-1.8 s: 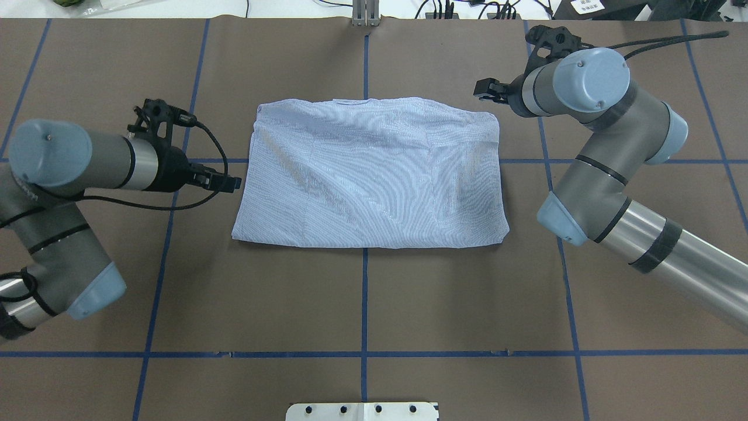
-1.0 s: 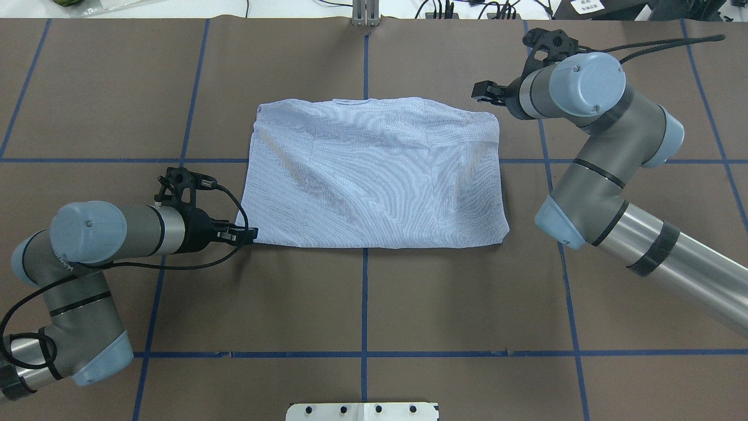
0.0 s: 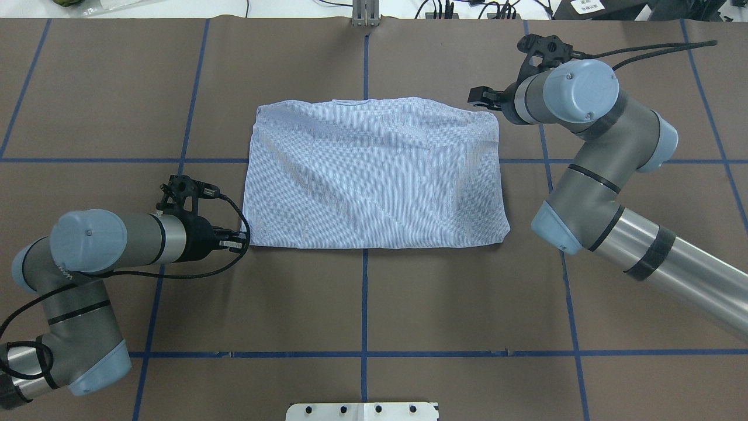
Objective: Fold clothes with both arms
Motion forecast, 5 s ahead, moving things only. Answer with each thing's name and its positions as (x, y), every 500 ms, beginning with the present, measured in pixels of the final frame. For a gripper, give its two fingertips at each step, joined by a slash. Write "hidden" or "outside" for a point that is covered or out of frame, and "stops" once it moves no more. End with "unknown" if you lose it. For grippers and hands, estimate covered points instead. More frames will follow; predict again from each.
light blue striped shirt: (373, 175) (345, 172) (316, 168) (302, 158) (300, 150) stops
robot's left gripper: (248, 236)/(248, 236) (216, 211)/(216, 211) (172, 129)/(172, 129) (193, 72)/(193, 72) (208, 52)/(209, 53) (183, 53)/(216, 67) stops
robot's right gripper: (478, 101)/(518, 111) (474, 103)/(515, 113) (463, 106)/(503, 117) (434, 120)/(474, 133) (418, 131)/(459, 144) (400, 151)/(441, 172) (372, 186)/(408, 212) (360, 197)/(391, 224) (360, 202)/(390, 227) (364, 206)/(385, 223) (360, 207)/(380, 223)

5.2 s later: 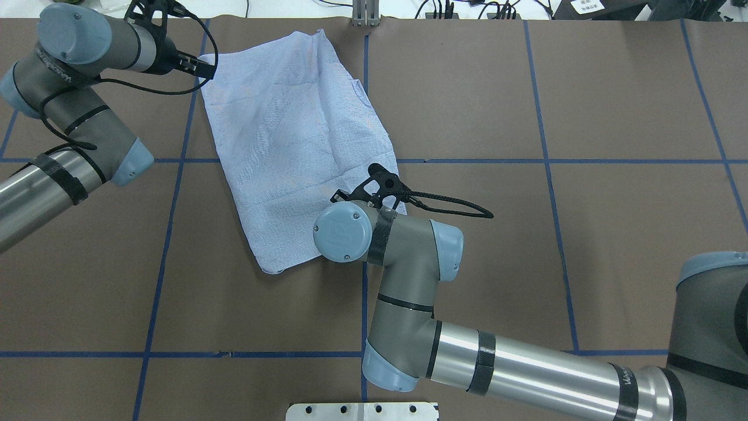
robot's left gripper: (178, 55)/(214, 71) (179, 55)/(215, 71) (183, 57)/(219, 72) (203, 98)/(239, 105) (203, 193)/(239, 195) (223, 248)/(256, 239) (258, 253)/(282, 244) (258, 254)/(283, 246) (256, 261)/(283, 252) (261, 265)/(286, 258) (274, 262)/(278, 261)
robot's right gripper: (358, 206)/(379, 223) (363, 211)/(371, 217) (364, 213)/(364, 213) stops

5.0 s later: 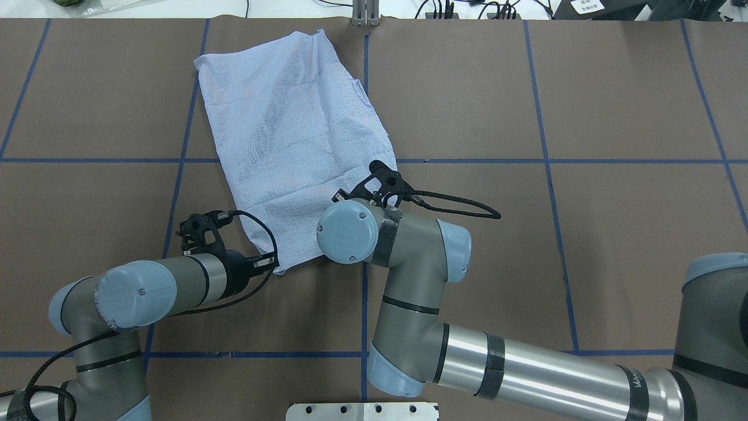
light blue striped shirt: (300, 150) (307, 156) (344, 201) (379, 261) (378, 251) (375, 239) (375, 232) (375, 225) (375, 220) (376, 215) (376, 210)
robot's left gripper: (273, 262)/(278, 261) (293, 259)/(293, 259) (311, 267)/(311, 267) (292, 295)/(292, 295) (304, 283)/(305, 283) (321, 226)/(322, 226) (322, 182)/(322, 182) (313, 162)/(313, 162) (307, 161)/(307, 161) (298, 151)/(310, 149) (256, 136)/(294, 138)
robot's right gripper: (366, 212)/(366, 212) (386, 223)/(386, 223) (411, 280)/(411, 280) (443, 338)/(443, 338) (425, 279)/(426, 279) (413, 215)/(414, 215) (407, 192)/(407, 192) (399, 177)/(399, 178) (405, 165)/(406, 165) (399, 149)/(402, 150) (360, 160)/(394, 172)

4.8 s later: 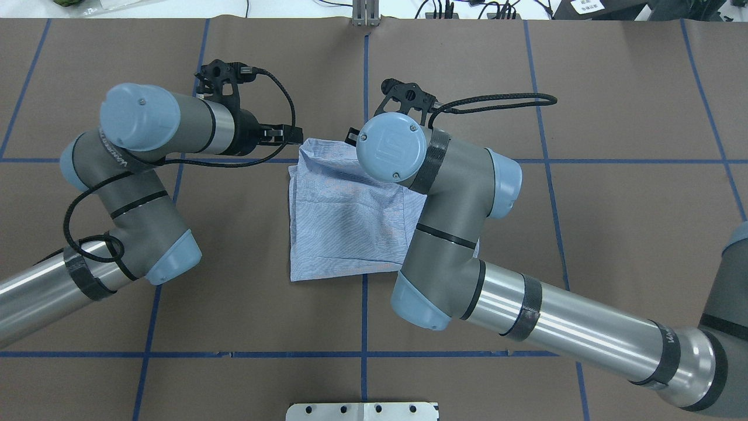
robot's left gripper: (269, 139)/(302, 139) (251, 133)/(289, 136) (250, 132)/(288, 135) (250, 132)/(288, 134) (248, 134)/(287, 136) (204, 153)/(246, 159) (104, 138)/(151, 161) outside/(14, 141) outside outside outside
robot's right gripper: (373, 148)/(396, 157) (353, 185)/(395, 196) (361, 169)/(401, 175) (379, 138)/(419, 141) (371, 116)/(411, 123) (404, 108)/(449, 115) (551, 113)/(605, 105) outside outside outside outside

